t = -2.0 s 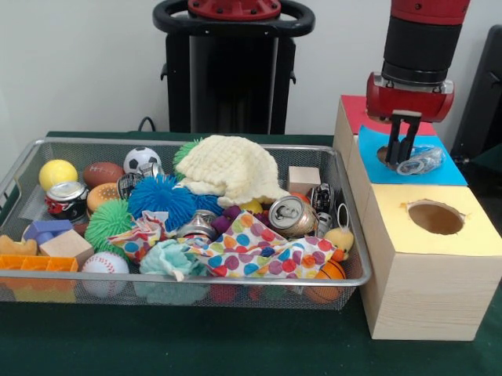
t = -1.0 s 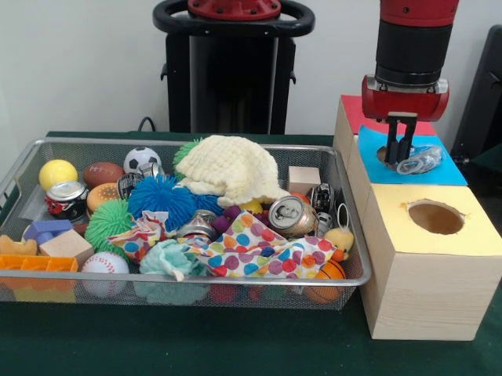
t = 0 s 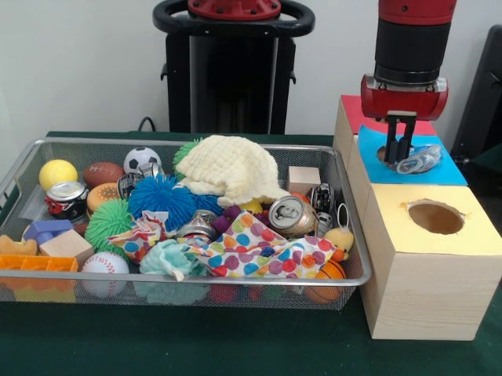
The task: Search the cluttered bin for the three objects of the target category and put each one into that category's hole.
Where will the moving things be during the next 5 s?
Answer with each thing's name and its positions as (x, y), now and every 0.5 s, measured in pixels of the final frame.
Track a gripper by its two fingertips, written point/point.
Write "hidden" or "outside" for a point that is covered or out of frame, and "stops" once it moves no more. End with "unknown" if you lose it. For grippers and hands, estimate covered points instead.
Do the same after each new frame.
gripper: (390, 162)/(390, 162) (390, 161)/(390, 161) (384, 158)/(384, 158) (382, 152)/(382, 152) (382, 147)/(382, 147) (382, 135)/(382, 135) (390, 129)/(390, 129) (405, 127)/(405, 127) (418, 130)/(418, 130) (427, 135)/(427, 135) (438, 138)/(438, 138)

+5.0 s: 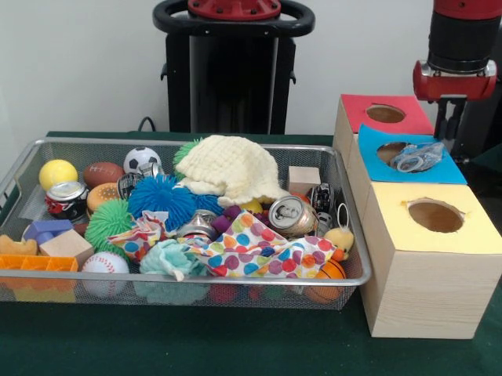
gripper: (438, 138)/(438, 138) (441, 140)/(441, 140) (443, 140)/(443, 140) (450, 140)/(450, 140) (457, 136)/(457, 136) (462, 138)/(462, 138) (465, 147)/(465, 147) (458, 159)/(458, 159) (452, 165)/(452, 165) (454, 168)/(454, 168) (456, 163)/(456, 163)

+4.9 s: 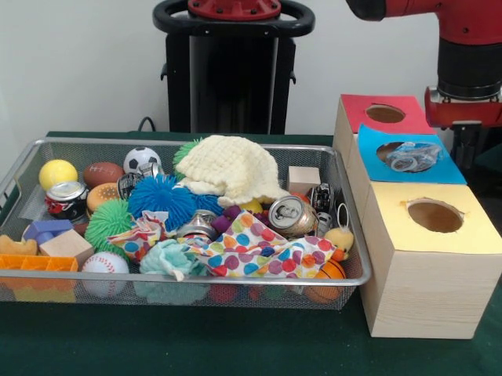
crushed clear plastic bottle: (414, 157) (414, 157) (414, 157) (414, 156) (408, 154) (406, 154) (406, 154) (405, 148) (403, 148) (403, 148) (406, 154)
gripper: (456, 165)/(456, 165) (462, 155)/(462, 155) (466, 150)/(466, 150) (456, 154)/(456, 154) (436, 158)/(436, 158) (434, 159)/(434, 159) (434, 160)/(434, 160) (424, 167)/(424, 167) (419, 171)/(419, 171) (420, 171)/(420, 171) (436, 157)/(436, 157)

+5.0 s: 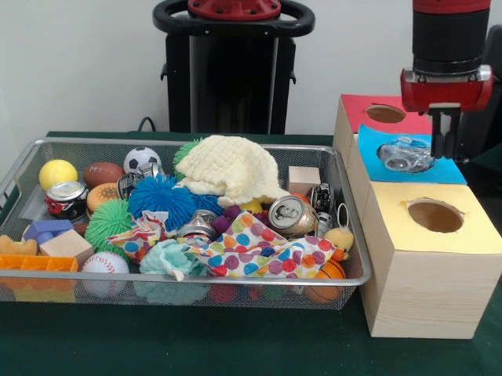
gripper: (436, 157)/(436, 157) (452, 143)/(452, 143) (443, 144)/(443, 144) (419, 148)/(419, 148) (412, 149)/(412, 149) (409, 148)/(409, 148) (399, 145)/(399, 145) (397, 140)/(397, 140) (398, 138)/(398, 138) (401, 137)/(401, 137) (405, 122)/(405, 122)

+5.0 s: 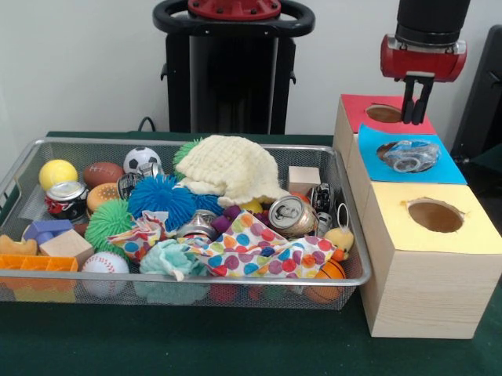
crushed clear plastic bottle: (411, 156) (411, 156) (411, 156) (411, 156) (403, 156) stops
gripper: (405, 121)/(405, 121) (415, 118)/(415, 118) (419, 126)/(419, 126) (414, 138)/(414, 138) (411, 151)/(411, 151) (412, 160)/(412, 160) (412, 161)/(412, 161) (412, 162)/(412, 162) (419, 171)/(419, 171) stops

